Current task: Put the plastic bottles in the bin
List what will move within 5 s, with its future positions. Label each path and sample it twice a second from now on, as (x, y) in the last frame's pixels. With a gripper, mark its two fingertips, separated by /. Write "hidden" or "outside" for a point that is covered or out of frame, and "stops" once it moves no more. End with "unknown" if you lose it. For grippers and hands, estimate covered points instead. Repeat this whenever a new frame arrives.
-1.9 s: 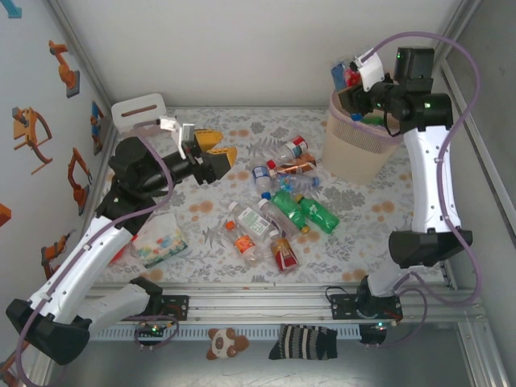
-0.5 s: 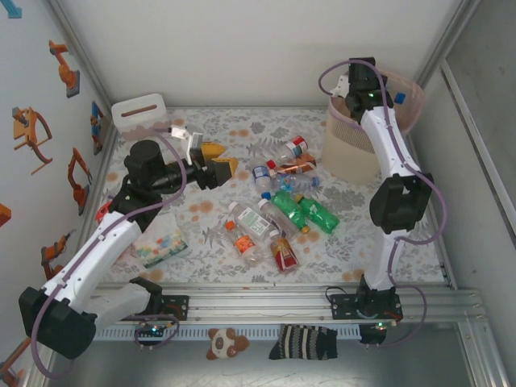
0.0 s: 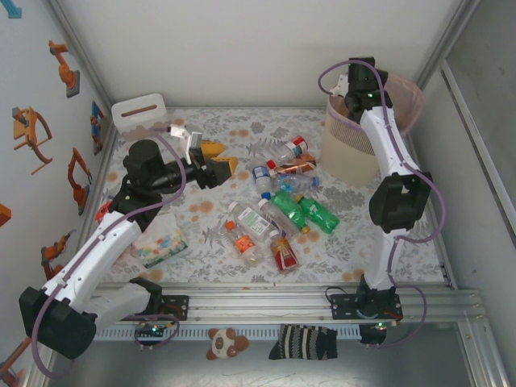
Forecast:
orange-capped bottle with orange label: (244, 244) (244, 244) (244, 244) (244, 244) (244, 244) (244, 244) (244, 244) (241, 233) (238, 214) (240, 202) (241, 198)
robot's left gripper: (224, 148)/(235, 160) (221, 153)/(233, 162) (210, 171)/(226, 173) (205, 204)/(223, 199) (220, 223)/(232, 215) (221, 224)/(232, 215) (227, 225)/(233, 220) (224, 216)/(228, 212) (226, 182)/(230, 180) (231, 160)/(235, 163) (231, 155)/(233, 160)
robot's right gripper: (370, 102)/(378, 80) (370, 105)/(380, 83) (376, 100)/(400, 88) (347, 128)/(367, 131) (331, 137)/(348, 141) (325, 139)/(342, 142) (324, 140)/(341, 143) (321, 140)/(338, 143) (286, 154)/(298, 151) (256, 175)/(262, 162) (243, 199)/(244, 181)

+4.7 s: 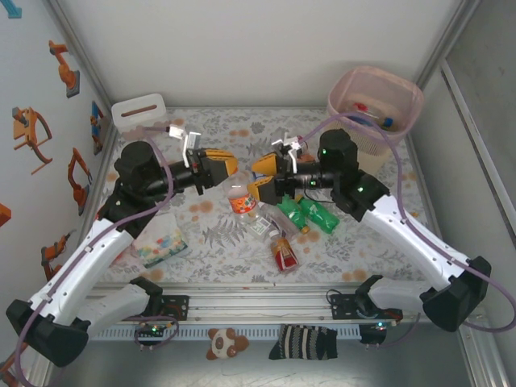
orange-capped bottle with orange label: (241, 199) (241, 197) (240, 194) (239, 192) (263, 155) (320, 108) (349, 95) (353, 103) (353, 108) hidden (356, 114)
robot's left gripper: (232, 157)/(235, 161) (230, 153)/(232, 158) (230, 152)/(232, 157) (227, 148)/(231, 158) (198, 144)/(211, 157) (199, 147)/(213, 159) (204, 150)/(218, 161) (206, 151)/(219, 160) (208, 152)/(222, 160) (211, 152)/(224, 160) (214, 153)/(228, 157)
robot's right gripper: (249, 189)/(252, 172) (241, 203)/(240, 185) (239, 206)/(238, 189) (238, 201)/(238, 188) (251, 167)/(257, 158) (315, 109)/(326, 109) (360, 80)/(371, 85) (347, 105)/(355, 110) (335, 122)/(343, 128) (332, 119)/(348, 129) (349, 104)/(368, 113)

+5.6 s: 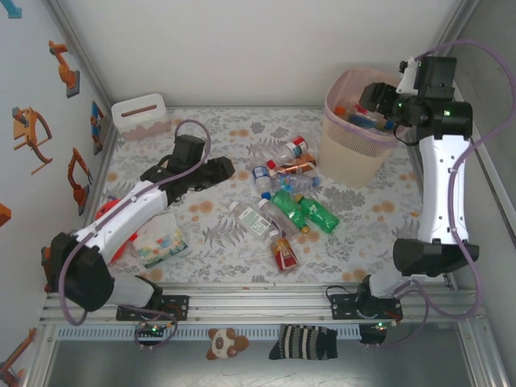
white-capped clear bottle with white label: (252, 221) (252, 221) (252, 221) (253, 220) (253, 219) (239, 207) (234, 182) (243, 177) (247, 190) (247, 194) (247, 194)
robot's left gripper: (217, 175)/(230, 169) (222, 198)/(234, 187) (225, 211)/(236, 198) (231, 212)/(239, 201) (232, 210)/(238, 201) (218, 191)/(225, 183) (214, 155)/(222, 151) (225, 147)/(230, 153) (232, 158)/(232, 170) (232, 161)/(232, 174) (230, 159)/(230, 177)
robot's right gripper: (365, 99)/(386, 108) (363, 110)/(384, 119) (364, 109)/(385, 118) (365, 109)/(386, 118) (367, 108)/(387, 117) (359, 109)/(377, 116) (315, 124)/(326, 120) (279, 167)/(281, 144) (250, 198)/(243, 168) (250, 207)/(242, 186) (249, 206)/(243, 187)

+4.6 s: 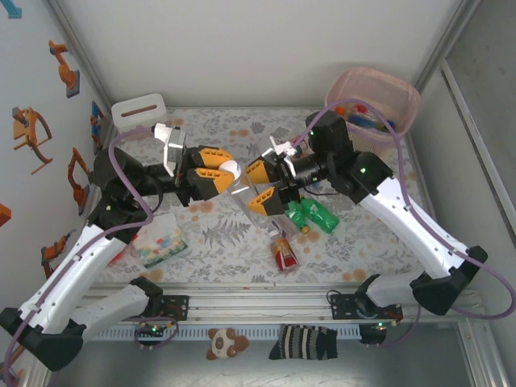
white-capped clear bottle with white label: (247, 194) (247, 194) (288, 167) (329, 139) (370, 112) (365, 118) (364, 118) hidden (368, 119) hidden (368, 119)
robot's left gripper: (232, 162)/(232, 174) (225, 155)/(227, 177) (203, 147)/(214, 170) (210, 148)/(222, 167) (216, 150)/(227, 168) (219, 151)/(230, 168) (220, 152)/(231, 169) (221, 154)/(233, 168) (230, 153)/(244, 163) (223, 156)/(239, 162) (213, 166)/(229, 170)
robot's right gripper: (250, 206)/(243, 187) (249, 205)/(244, 186) (276, 139)/(288, 127) (338, 88)/(357, 91) (365, 92)/(382, 99) (356, 126)/(372, 133) (352, 133)/(371, 141) (357, 122)/(378, 132) (373, 100)/(396, 110) (332, 94)/(355, 102) (294, 117)/(313, 126)

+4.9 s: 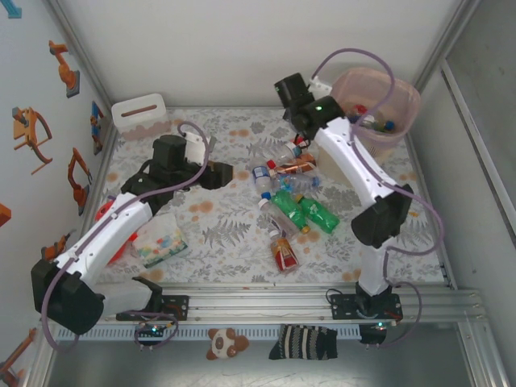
red-capped clear bottle with red label: (288, 152) (288, 152) (288, 152) (288, 152) (286, 152) (288, 146) (300, 114) (329, 92) (380, 99) (390, 114) hidden
robot's left gripper: (215, 165)/(231, 169) (207, 172)/(223, 175) (207, 177)/(223, 179) (210, 179)/(225, 181) (211, 179)/(227, 181) (211, 179)/(226, 181) (211, 176)/(226, 178) (212, 175)/(226, 176) (214, 174)/(228, 175) (221, 175)/(234, 176) (224, 176)/(236, 177)
robot's right gripper: (298, 113)/(318, 122) (283, 134)/(299, 144) (281, 143)/(295, 153) (278, 141)/(293, 150) (272, 145)/(287, 153) (273, 141)/(287, 147) (277, 99)/(294, 104) (303, 74)/(324, 79) (372, 77)/(393, 85) (388, 108)/(407, 116) (381, 122)/(403, 131)

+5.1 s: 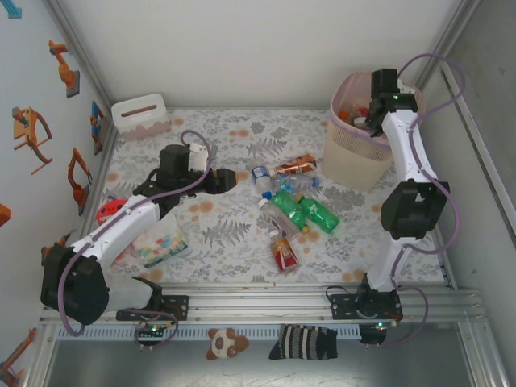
small clear bottle with blue and white label: (261, 178) (261, 178) (261, 178) (261, 178) (261, 178) (261, 178) (261, 178) (261, 178) (258, 178) (251, 171) (246, 157)
robot's left gripper: (224, 176)/(236, 177) (223, 175)/(236, 176) (223, 175)/(236, 176) (223, 176)/(236, 175) (227, 178)/(243, 174) (240, 172)/(258, 164) (248, 165)/(267, 156) (249, 169)/(266, 163) (248, 170)/(262, 165) (238, 159)/(252, 155) (237, 131)/(251, 128)
robot's right gripper: (381, 120)/(404, 130) (383, 100)/(405, 110) (372, 114)/(389, 121) (370, 124)/(384, 131) (385, 94)/(402, 103) (383, 96)/(401, 105) (385, 98)/(403, 107) (387, 98)/(405, 107) (388, 100)/(407, 109) (379, 106)/(397, 114) (336, 116)/(350, 118)

